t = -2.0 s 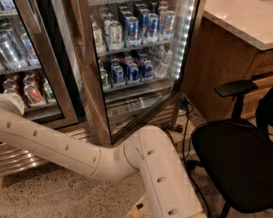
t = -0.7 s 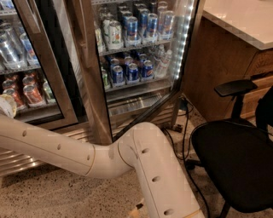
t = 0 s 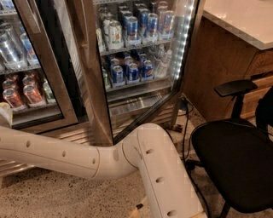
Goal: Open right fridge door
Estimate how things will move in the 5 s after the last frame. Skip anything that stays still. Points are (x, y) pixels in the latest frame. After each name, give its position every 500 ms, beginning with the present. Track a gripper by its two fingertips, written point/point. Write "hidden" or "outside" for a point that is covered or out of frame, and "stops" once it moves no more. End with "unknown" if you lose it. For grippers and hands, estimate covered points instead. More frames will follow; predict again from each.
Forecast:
robot gripper: (9, 108)/(9, 123) (6, 114)/(6, 128) (11, 119)/(11, 132) (21, 125)/(21, 135) (31, 130)/(30, 139) (42, 135)/(40, 138) (53, 139)/(50, 136) (62, 143)/(58, 136) (65, 145)/(62, 140) (66, 149)/(63, 144) (64, 151)/(61, 146)

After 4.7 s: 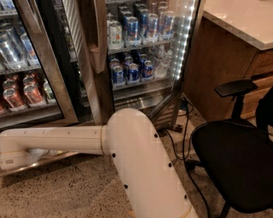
steel-framed glass fridge door: (134, 64) (134, 64) (135, 65) (135, 65) (136, 66) (136, 66) (137, 67) (137, 67) (139, 68) (140, 69) (141, 69)
robot gripper: (65, 151)/(63, 146) (63, 151)/(61, 146) (63, 151)/(61, 146) (64, 152)/(62, 146) (62, 154)/(60, 148) (58, 157)/(56, 151) (65, 158)/(63, 152) (81, 157)/(78, 153) (93, 158)/(90, 153) (99, 158)/(95, 150) (103, 153)/(100, 146)

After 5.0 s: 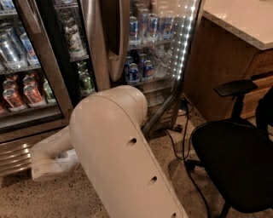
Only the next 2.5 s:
robot gripper: (103, 153)/(100, 146) (103, 152)/(100, 146) (102, 151)/(98, 144) (99, 149)/(96, 142) (92, 145)/(89, 139) (87, 143)/(83, 136)

